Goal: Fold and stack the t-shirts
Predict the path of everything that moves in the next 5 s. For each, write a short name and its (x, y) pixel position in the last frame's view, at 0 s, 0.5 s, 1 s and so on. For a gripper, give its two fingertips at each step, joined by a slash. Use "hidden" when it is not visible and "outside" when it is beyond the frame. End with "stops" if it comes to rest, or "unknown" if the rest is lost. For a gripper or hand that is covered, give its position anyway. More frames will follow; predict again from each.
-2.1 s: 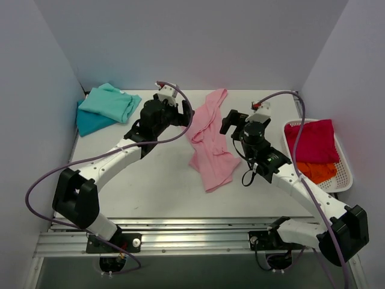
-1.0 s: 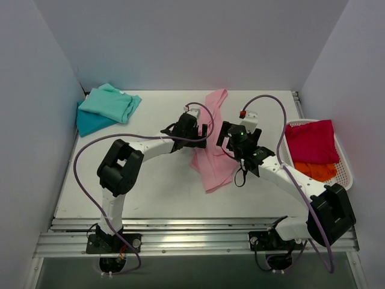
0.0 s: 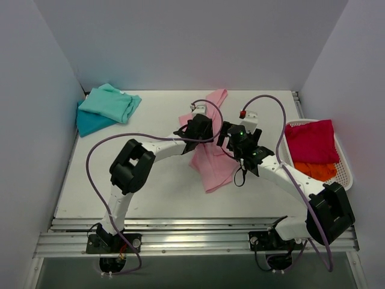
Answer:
pink t-shirt: (212, 143) (212, 143) (211, 143) (211, 143) (207, 143) (204, 142) (204, 142) (204, 142) (202, 141) stops
robot's left gripper: (200, 135)/(212, 135) (200, 137)/(209, 136) (202, 136)/(206, 136) (202, 137)/(202, 137) (194, 130)/(194, 130) (195, 133)/(195, 133) (194, 135)/(196, 134) (192, 135)/(193, 135) (187, 133)/(188, 132) (185, 131)/(187, 131) (186, 134)/(189, 134)
robot's right gripper: (222, 136)/(244, 141) (222, 137)/(244, 142) (222, 138)/(244, 143) (221, 140)/(243, 144) (220, 140)/(241, 144) (214, 142)/(235, 147) (214, 144)/(236, 148) (215, 145)/(237, 149) stops

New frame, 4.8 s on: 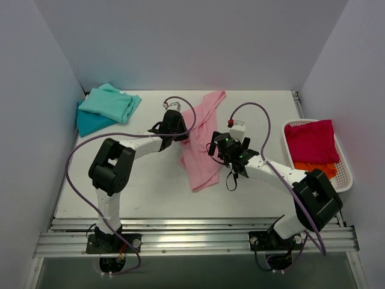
pink t-shirt: (200, 141) (200, 141) (200, 141) (200, 141) (200, 141) (200, 141) (199, 140) (202, 141) (204, 141) (209, 142) (218, 139)
robot's left gripper: (186, 134)/(189, 133) (187, 134)/(189, 134) (187, 134)/(189, 134) (186, 134)/(189, 134) (186, 136)/(188, 136) (187, 138)/(187, 138) (175, 122)/(175, 122) (175, 127)/(175, 127) (175, 127)/(175, 127) (159, 109)/(159, 109) (131, 104)/(131, 104)
robot's right gripper: (214, 147)/(236, 151) (214, 148)/(236, 152) (215, 148)/(236, 152) (215, 149)/(236, 153) (214, 150)/(236, 154) (214, 151)/(236, 154) (215, 155)/(236, 159) (216, 159)/(228, 162) (222, 160)/(223, 160) (245, 129)/(247, 129) (281, 114)/(283, 115)

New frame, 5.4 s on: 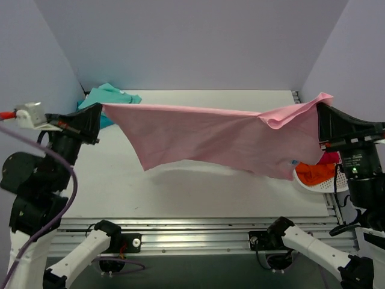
pink t-shirt: (226, 137) (207, 161) (199, 164) (198, 158) (199, 155) (199, 155) (199, 155) (201, 153) (203, 151) stops
robot's left gripper: (101, 102)/(101, 102) (96, 95)/(96, 95) (133, 104)/(133, 104) (146, 108)/(146, 108) (122, 99)/(137, 91) (138, 93)/(145, 90) (162, 115)/(162, 115) (158, 110)/(158, 110) (156, 117)/(156, 117) (135, 113)/(152, 106) (145, 137)/(162, 132)
robot's right gripper: (316, 100)/(318, 100) (286, 63)/(288, 63) (243, 97)/(244, 97) (226, 97)/(241, 101) (233, 82)/(251, 88) (249, 95)/(250, 95) (237, 121)/(238, 121) (239, 111)/(240, 111) (233, 102)/(234, 103) (233, 92)/(251, 98) (249, 123)/(267, 134)

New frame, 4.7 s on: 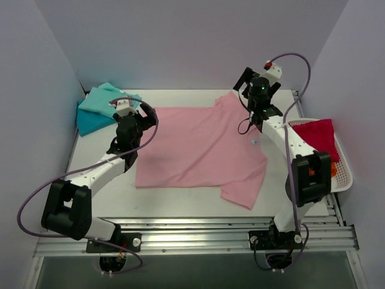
robot's left gripper: (136, 116)/(153, 110) (149, 147)/(167, 142) (138, 161)/(157, 154) (141, 160)/(161, 155) (142, 159)/(162, 153) (144, 159)/(163, 154) (145, 159)/(165, 154) (145, 158)/(164, 153) (145, 159)/(164, 154) (138, 176)/(157, 168) (135, 191)/(151, 182)
robot's right gripper: (242, 81)/(262, 91) (249, 140)/(269, 152) (240, 160)/(262, 171) (222, 167)/(245, 173) (245, 177)/(262, 191) (244, 188)/(259, 203) (241, 205)/(255, 219) (242, 206)/(253, 218) (241, 201)/(244, 203) (244, 198)/(245, 199) (245, 194)/(246, 195)

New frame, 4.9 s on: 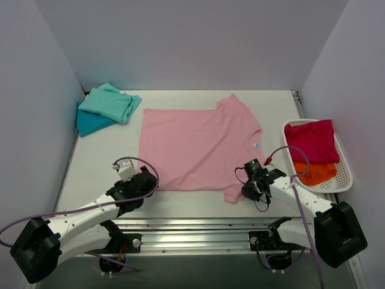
pink t-shirt: (205, 151) (205, 150) (203, 149) (203, 147) (203, 144) (203, 140) (203, 137) stops
robot's left gripper: (135, 191)/(152, 181) (143, 189)/(149, 185) (144, 182)/(144, 182) (144, 174)/(144, 174) (144, 167)/(144, 167) (145, 158)/(145, 158) (143, 152)/(143, 152) (138, 149)/(150, 140) (131, 144)/(144, 132) stops
robot's right gripper: (245, 195)/(246, 196) (247, 193)/(248, 193) (253, 186)/(254, 187) (252, 174)/(253, 175) (248, 163)/(249, 164) (242, 148)/(243, 149) (241, 137)/(242, 138) (233, 120)/(244, 133) (241, 120)/(254, 134) (227, 126)/(241, 140) (223, 131)/(236, 144)

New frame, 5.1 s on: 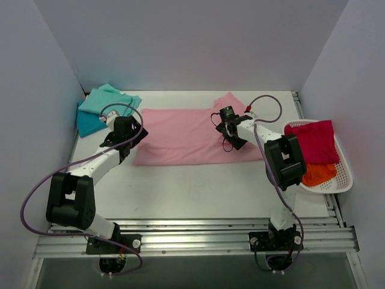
robot's left gripper: (130, 142)/(144, 130) (131, 142)/(145, 131) (131, 142)/(145, 131) (132, 130)/(146, 119) (138, 125)/(152, 116) (139, 123)/(153, 114) (141, 123)/(155, 114) (141, 123)/(155, 114) (133, 117)/(146, 107) (137, 116)/(150, 106) (144, 111)/(155, 103)
robot's right gripper: (222, 132)/(235, 145) (218, 126)/(230, 138) (208, 107)/(220, 117) (223, 88)/(241, 95) (237, 95)/(254, 101) (232, 93)/(247, 99) (224, 90)/(237, 96) (230, 95)/(231, 95) (231, 97)/(232, 98) stops

